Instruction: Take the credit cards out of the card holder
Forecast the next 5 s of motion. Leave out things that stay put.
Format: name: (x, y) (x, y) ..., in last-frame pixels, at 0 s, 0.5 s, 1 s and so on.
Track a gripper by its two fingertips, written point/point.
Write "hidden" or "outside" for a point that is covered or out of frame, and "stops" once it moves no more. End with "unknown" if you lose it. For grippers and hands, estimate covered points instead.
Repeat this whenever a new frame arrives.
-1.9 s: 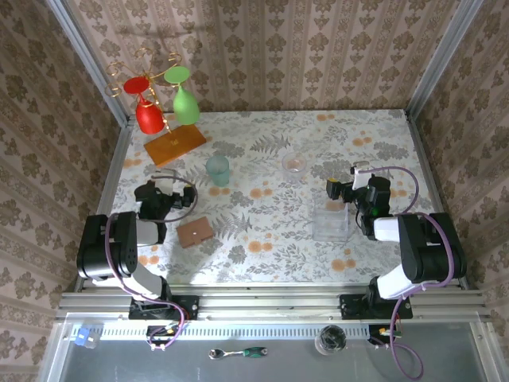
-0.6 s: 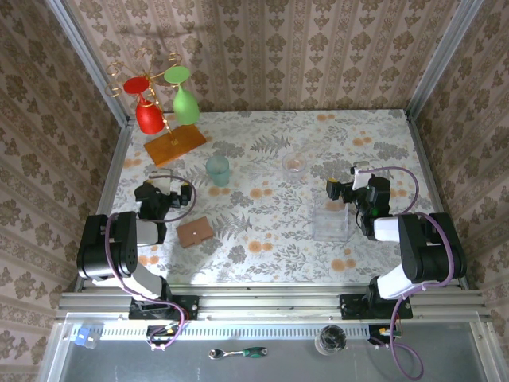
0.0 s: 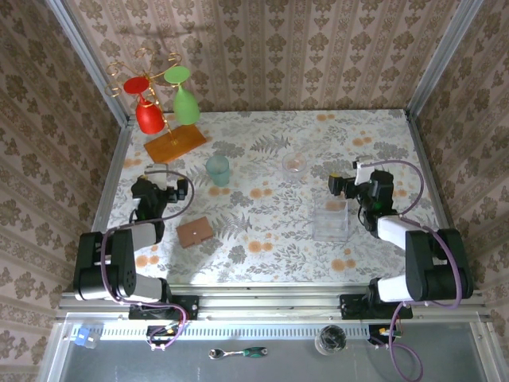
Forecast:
clear plastic tray: (330, 220) (330, 220) (330, 220) (330, 220) (328, 218) (316, 206) (299, 190) (293, 175) (285, 177) (280, 180) (279, 181)
clear pinkish cup: (294, 166) (294, 166) (294, 166) (294, 166) (294, 166) (294, 165) (293, 162) (291, 147) stops
robot's left gripper: (153, 175)/(181, 176) (151, 168)/(180, 166) (150, 170)/(178, 165) (151, 178)/(179, 174) stops
robot's right gripper: (333, 174)/(359, 170) (348, 173)/(364, 174) (352, 195)/(360, 198) (346, 205)/(350, 207) (345, 207)/(346, 207) (329, 195)/(329, 195) (315, 177)/(315, 177) (308, 163)/(308, 163) (301, 163)/(301, 163) (293, 167)/(294, 167) (293, 169)/(295, 169)

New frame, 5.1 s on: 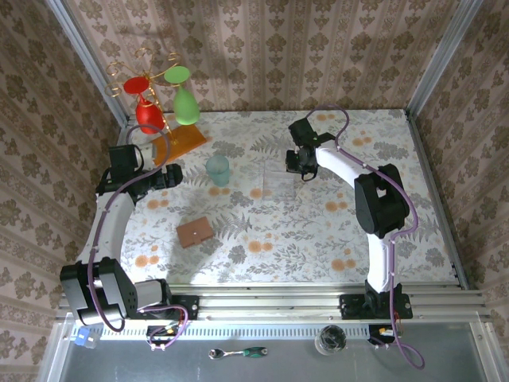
brown leather card holder: (195, 232) (195, 232) (195, 233) (196, 234) (201, 237) (204, 239) (210, 235) (224, 231) (245, 228) (265, 225) (265, 225)
robot's left gripper: (151, 177)/(177, 173) (154, 180)/(179, 173) (178, 211)/(201, 202) (187, 223)/(210, 214) (192, 239)/(217, 232) (192, 241)/(219, 238) (196, 240)/(218, 240) (219, 226)/(240, 227) (247, 225)/(269, 227) (253, 227)/(274, 227) (245, 221)/(265, 218)
robot's right gripper: (293, 169)/(295, 169) (292, 166)/(297, 167) (291, 165)/(298, 166) (291, 169)/(298, 171) (289, 169)/(296, 170) (289, 171)/(296, 173) (292, 174)/(299, 176) (301, 174)/(308, 176) (312, 176)/(319, 178) (312, 174)/(319, 177) (301, 185)/(308, 188)

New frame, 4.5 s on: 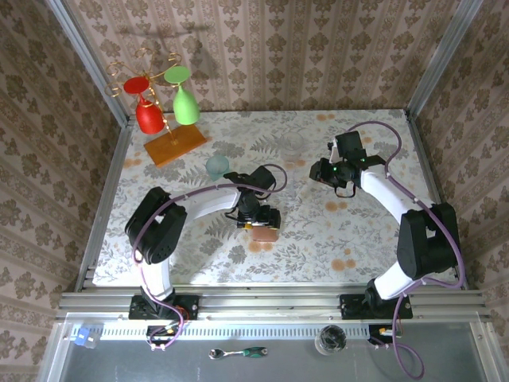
robot's left gripper: (253, 227)/(274, 227) (245, 220)/(265, 218) (224, 213)/(242, 207) (214, 212)/(229, 204) (216, 213)/(229, 205) (216, 215)/(230, 206) (217, 215)/(230, 206) (218, 217)/(232, 208) (225, 214)/(239, 206) (227, 210)/(241, 202) (230, 211)/(245, 203)
robot's right gripper: (312, 174)/(319, 177) (300, 185)/(308, 188) (273, 209)/(281, 210) (265, 218)/(273, 219) (262, 222)/(271, 222) (262, 223)/(271, 223) (264, 224)/(271, 224) (267, 224)/(270, 224) (267, 225)/(272, 225) (280, 222)/(286, 223) (281, 226)/(286, 227)

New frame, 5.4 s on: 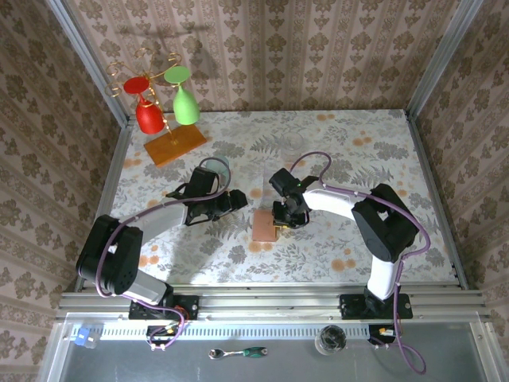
brown leather card holder: (264, 225) (264, 225) (264, 225) (267, 222) (270, 218) (268, 220) (275, 222) stops
robot's left gripper: (230, 210)/(245, 203) (231, 211)/(246, 204) (231, 211)/(246, 204) (231, 211)/(246, 203) (232, 206)/(246, 199) (232, 206)/(246, 200) (242, 211)/(249, 208) (250, 217)/(253, 215) (251, 218)/(251, 218) (249, 222)/(249, 222) (249, 222)/(250, 222)
robot's right gripper: (278, 224)/(282, 225) (278, 224)/(280, 225) (279, 224)/(280, 224) (286, 217)/(287, 217) (282, 211)/(283, 211) (276, 209)/(277, 209) (300, 216)/(301, 216) (303, 222)/(304, 222) stops

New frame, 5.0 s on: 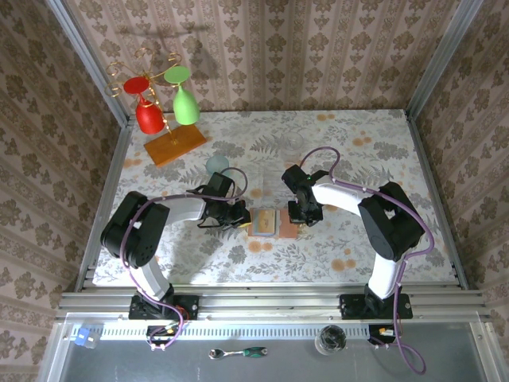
robot's right gripper: (301, 222)/(302, 222) (303, 220)/(306, 220) (312, 221)/(322, 221) (312, 222)/(322, 222) (312, 220)/(322, 221) (312, 219)/(322, 219) (305, 207)/(315, 208) (285, 208)/(295, 209) (289, 217)/(305, 218) (289, 221)/(305, 222) (289, 221)/(305, 223)

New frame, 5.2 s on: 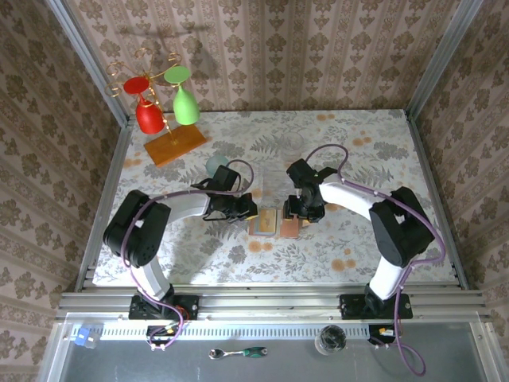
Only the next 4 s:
robot's right gripper: (289, 218)/(304, 220) (274, 209)/(286, 212) (268, 208)/(277, 211) (266, 213)/(274, 216) (267, 216)/(274, 219) (268, 218)/(274, 220) (272, 219)/(278, 221) (274, 215)/(280, 217) (276, 216)/(282, 219)

